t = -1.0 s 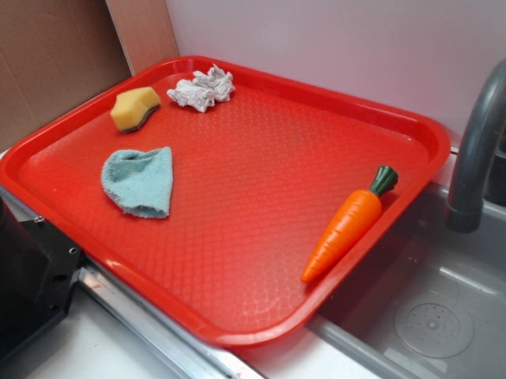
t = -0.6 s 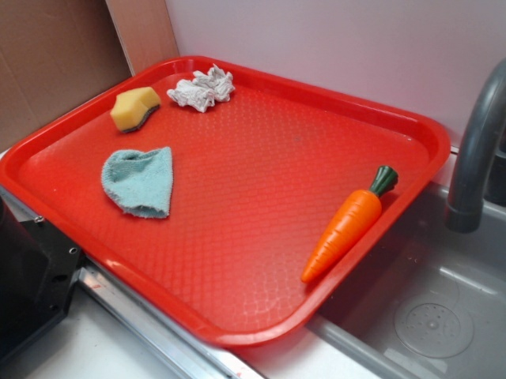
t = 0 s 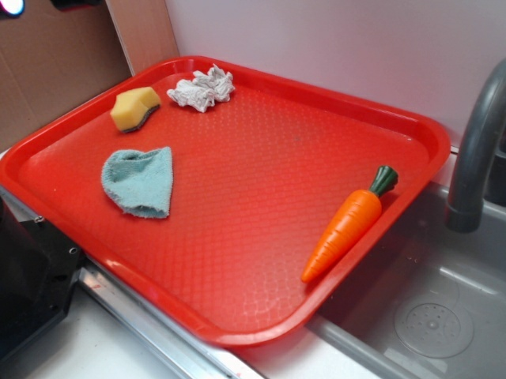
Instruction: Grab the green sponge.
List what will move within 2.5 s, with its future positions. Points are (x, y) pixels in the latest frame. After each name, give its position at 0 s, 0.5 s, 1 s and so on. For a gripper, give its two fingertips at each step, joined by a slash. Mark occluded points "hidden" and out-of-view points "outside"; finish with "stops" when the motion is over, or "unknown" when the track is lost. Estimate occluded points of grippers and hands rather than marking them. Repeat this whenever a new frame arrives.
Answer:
yellow sponge with dark green pad: (135, 109) (135, 109) (135, 109) (137, 109) (143, 107) (126, 90)
robot's right gripper: (18, 13)/(80, 4) (55, 48)/(114, 29) (90, 82)/(142, 67) (120, 115)/(169, 106) (135, 117)/(169, 111) (129, 85)/(160, 82)

